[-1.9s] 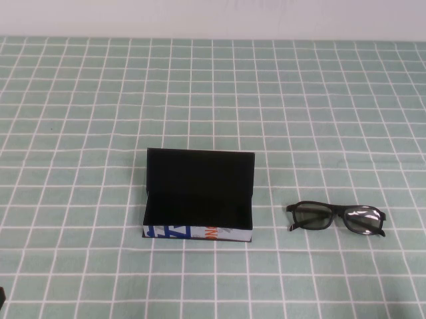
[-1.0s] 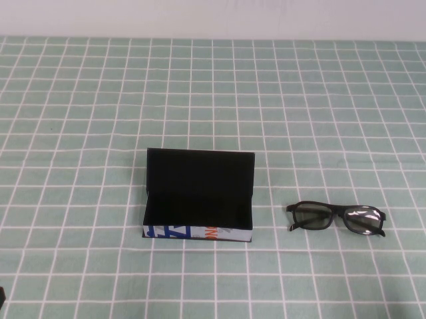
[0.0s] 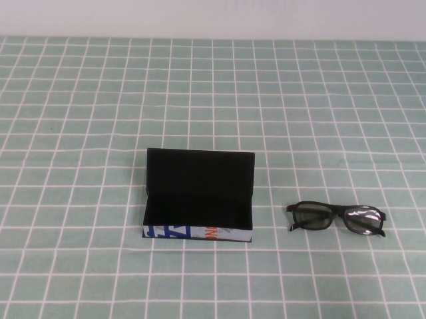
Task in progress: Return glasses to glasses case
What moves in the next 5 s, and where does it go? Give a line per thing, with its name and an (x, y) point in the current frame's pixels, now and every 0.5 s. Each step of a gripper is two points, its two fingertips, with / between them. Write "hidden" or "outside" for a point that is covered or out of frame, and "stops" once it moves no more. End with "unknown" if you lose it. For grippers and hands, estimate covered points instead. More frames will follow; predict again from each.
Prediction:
robot's left gripper: outside outside outside outside outside (17, 237)/(17, 237) (25, 245)/(25, 245) stops
robot's right gripper: outside outside outside outside (364, 190)/(364, 190) (344, 201)/(345, 197) (333, 215)/(336, 201) (327, 207)/(329, 196) (331, 207)/(334, 199) (328, 210)/(331, 203) (328, 217)/(329, 213)

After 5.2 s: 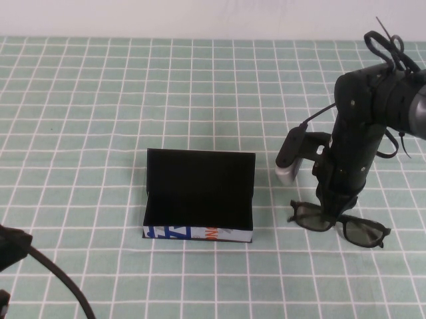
black glasses: (340, 225) (314, 200) (268, 189) (212, 196) (209, 208) (202, 215) (201, 220) stops
robot's left gripper: (26, 248)/(26, 248) (26, 248)/(26, 248) (20, 249)/(20, 249) (19, 249)/(19, 249) (19, 249)/(19, 249) (19, 249)/(19, 249) (19, 249)/(19, 249) (108, 262)/(108, 262) (160, 249)/(160, 249) (160, 249)/(160, 249) (161, 240)/(161, 240)
robot's right gripper: (330, 216)/(330, 215) (305, 192)/(305, 191) (260, 180)/(261, 179) (204, 185)/(204, 184) (202, 197)/(202, 196) (202, 198)/(203, 193) (202, 195)/(203, 186) (209, 103)/(209, 103) (214, 111)/(214, 111) (213, 126)/(213, 126) (200, 149)/(201, 149)

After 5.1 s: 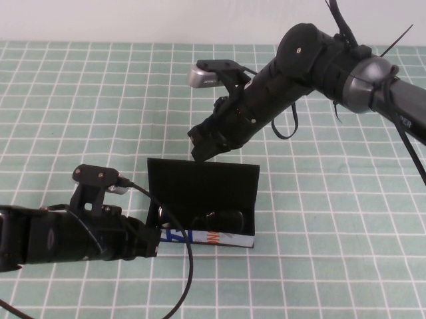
black glasses case: (202, 203) (199, 208) (197, 214) stops
robot's left gripper: (161, 240)/(161, 240) (161, 240)/(161, 240) (161, 240)/(161, 240) (175, 229)/(175, 229) (179, 114)/(179, 114) (137, 210)/(137, 210) (73, 123)/(73, 123) (60, 192)/(60, 192) (34, 229)/(34, 229) (33, 234)/(33, 234) outside
robot's right gripper: (196, 151)/(196, 151) (196, 172)/(196, 171) (181, 211)/(181, 211) (178, 174)/(178, 174) outside outside outside outside stops

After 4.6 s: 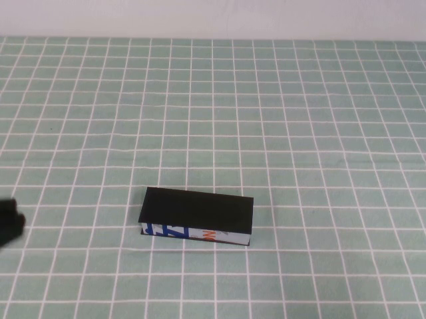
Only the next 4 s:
robot's left gripper: (23, 222)/(23, 222) outside outside stops

